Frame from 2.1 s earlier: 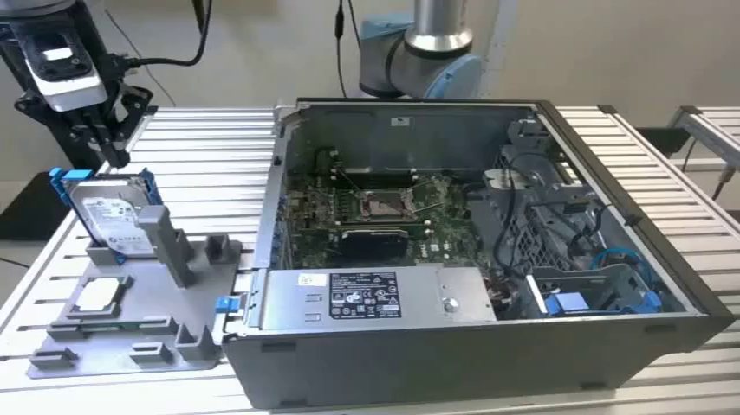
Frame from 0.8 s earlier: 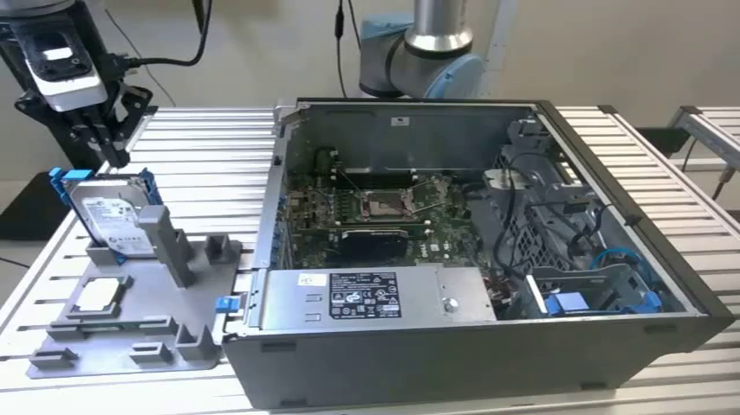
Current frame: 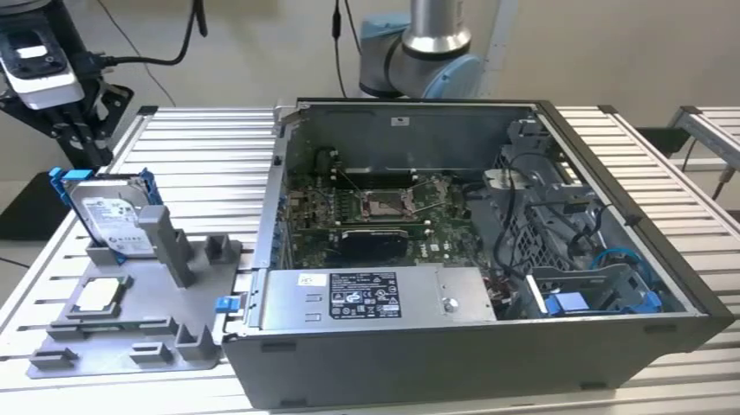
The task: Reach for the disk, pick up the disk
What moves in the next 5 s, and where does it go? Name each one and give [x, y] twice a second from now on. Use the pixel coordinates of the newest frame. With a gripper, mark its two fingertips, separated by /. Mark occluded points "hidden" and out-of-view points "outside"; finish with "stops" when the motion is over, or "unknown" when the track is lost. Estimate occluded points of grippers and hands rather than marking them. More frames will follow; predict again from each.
gripper: [116, 171]/[116, 171] [94, 172]/[94, 172] [75, 174]/[75, 174] stops

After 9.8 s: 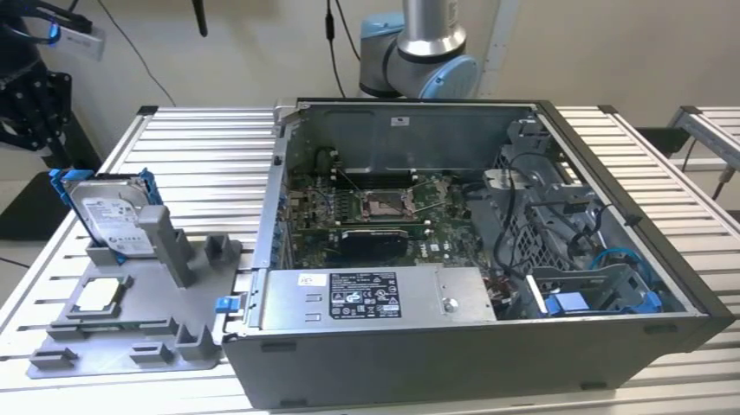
gripper: [70, 177]/[70, 177] [75, 177]/[75, 177] [82, 163]/[67, 186] [88, 146]/[55, 198] [91, 152]/[60, 204] [94, 158]/[64, 210] [96, 164]/[69, 215] [98, 169]/[74, 221] [101, 172]/[78, 224] [103, 176]/[82, 228] [104, 181]/[83, 233]

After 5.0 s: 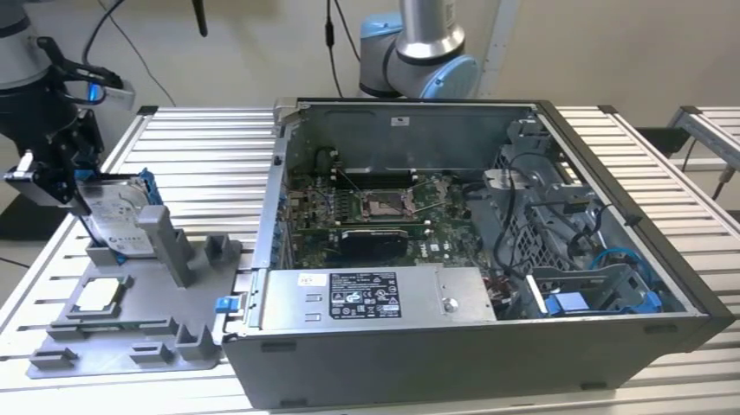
gripper: [104, 181]/[83, 233] [106, 183]/[86, 235] [108, 186]/[89, 239] [111, 189]/[93, 241] [109, 203]/[99, 232] [107, 220]/[107, 220] stops

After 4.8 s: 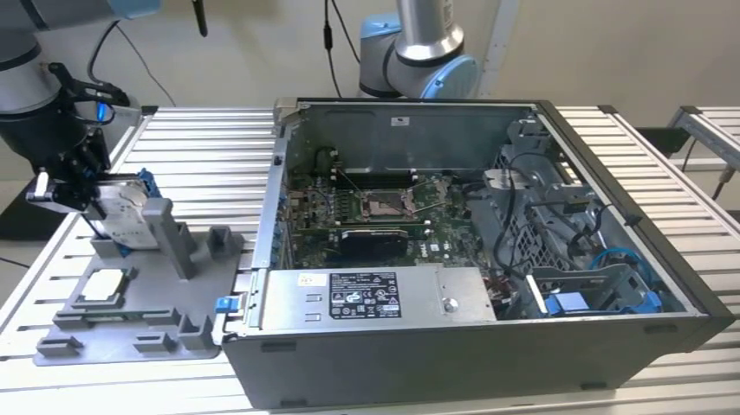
hard disk in blue caddy: [119, 212] [119, 212] [119, 212] [119, 212] [119, 210] [119, 207] [117, 203] [115, 199] [114, 196] [113, 193] [112, 190]
gripper: [107, 220]/[107, 220] [107, 220]/[107, 220] [107, 220]/[107, 220] [107, 220]/[107, 220] [106, 219]/[106, 219] [104, 215]/[104, 215] [101, 211]/[101, 211] [100, 208]/[100, 208] [98, 205]/[98, 205] [96, 202]/[96, 202] [94, 198]/[94, 198]

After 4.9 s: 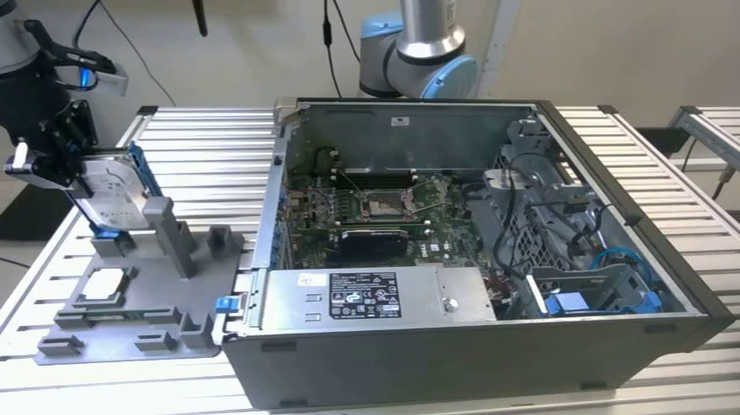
hard disk in blue caddy: [112, 190] [111, 187] [109, 184] [108, 181] [107, 177] [104, 173] [102, 168] [99, 162] [96, 156] [93, 148] [90, 142]
gripper: [94, 199]/[94, 199] [92, 195]/[92, 195] [90, 191]/[90, 191] [88, 187]/[88, 187] [86, 184]/[86, 184] [83, 180]/[83, 180] [81, 175]/[81, 175] [77, 168]/[77, 168] [73, 161]/[73, 161] [69, 154]/[69, 154] [66, 148]/[66, 148]

